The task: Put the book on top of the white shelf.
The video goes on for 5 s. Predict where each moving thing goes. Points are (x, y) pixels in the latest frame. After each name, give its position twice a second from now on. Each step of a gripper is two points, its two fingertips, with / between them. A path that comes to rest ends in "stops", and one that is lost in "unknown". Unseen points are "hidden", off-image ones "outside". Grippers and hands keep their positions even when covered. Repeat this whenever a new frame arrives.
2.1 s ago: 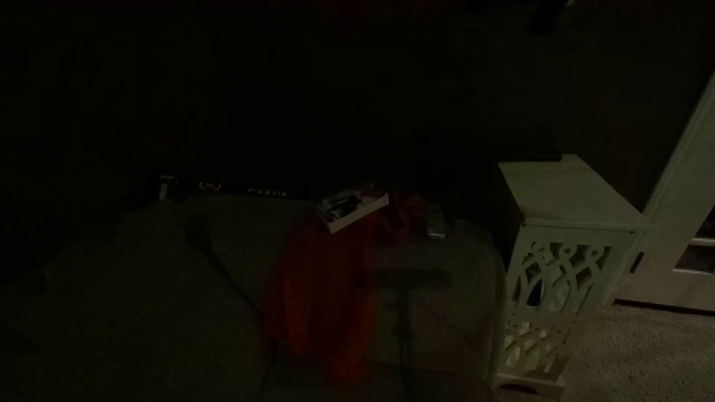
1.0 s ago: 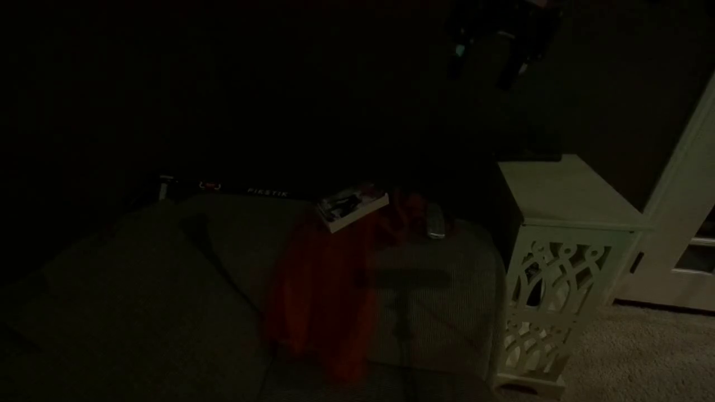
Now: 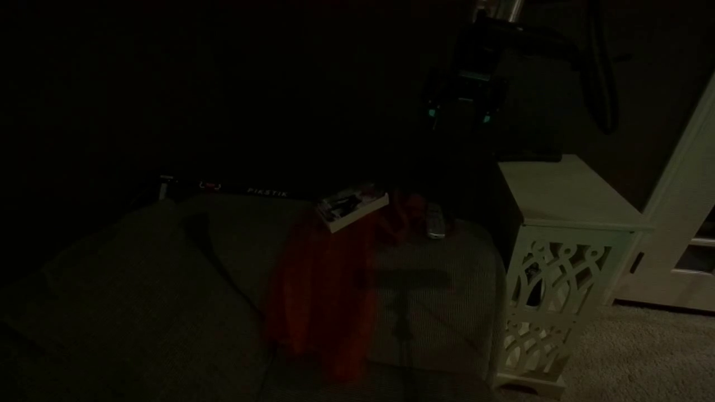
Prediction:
paperback book: (352, 208) (352, 208) (352, 208) (352, 208) (352, 208) (352, 208) (352, 208) (352, 208) (350, 208) (349, 200) (347, 186)
gripper: (474, 132)/(434, 129) (451, 137)/(422, 120) (426, 176)/(403, 158) (417, 191)/(392, 174) (400, 194)/(379, 178) (398, 195)/(377, 179) (386, 189)/(367, 173) (387, 203)/(368, 188) (379, 202)/(369, 194) (375, 196)/(368, 191) (371, 175)/(365, 168)

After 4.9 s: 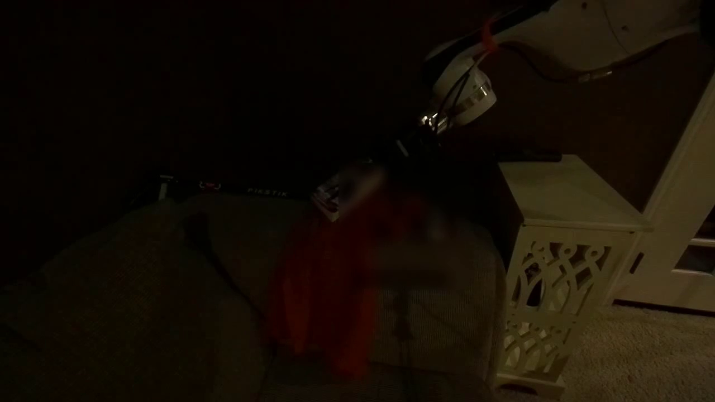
paperback book: (347, 190) (346, 167) (377, 181) (386, 209) (383, 222) (381, 220) (378, 200) (377, 188) (378, 192) (379, 201) (379, 205)
gripper: (371, 178)/(365, 172) (369, 153)/(364, 145) (397, 163)/(390, 159) (406, 189)/(398, 186) (404, 203)/(395, 200) (403, 202)/(395, 199) (400, 181)/(392, 179) (392, 162)/(384, 161) (396, 170)/(388, 171) (397, 179)/(388, 180) (396, 181)/(388, 182)

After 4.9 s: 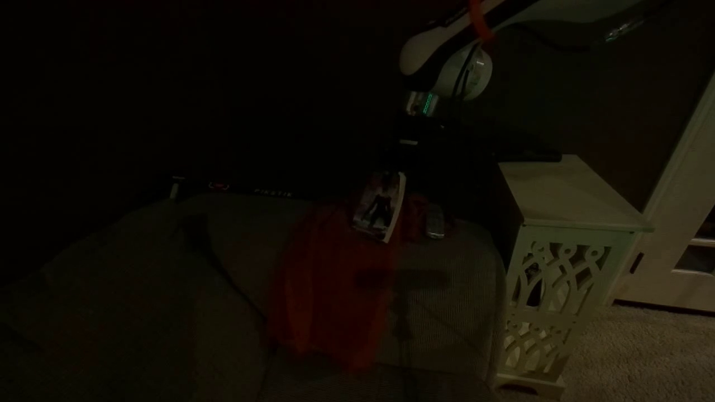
paperback book: (379, 205) (377, 198) (372, 142) (419, 146) (467, 151) (472, 150) (500, 144) (531, 139) (540, 147) (559, 153) (565, 169)
gripper: (396, 181)/(388, 182) (393, 175)/(385, 175) (392, 121)/(384, 119) (448, 99)/(439, 97) (490, 129)/(480, 126) (490, 131)/(480, 127) (524, 128)/(515, 123) (562, 132)/(554, 125) (567, 139)/(558, 132) (591, 150)/(583, 142) (598, 165)/(585, 153)

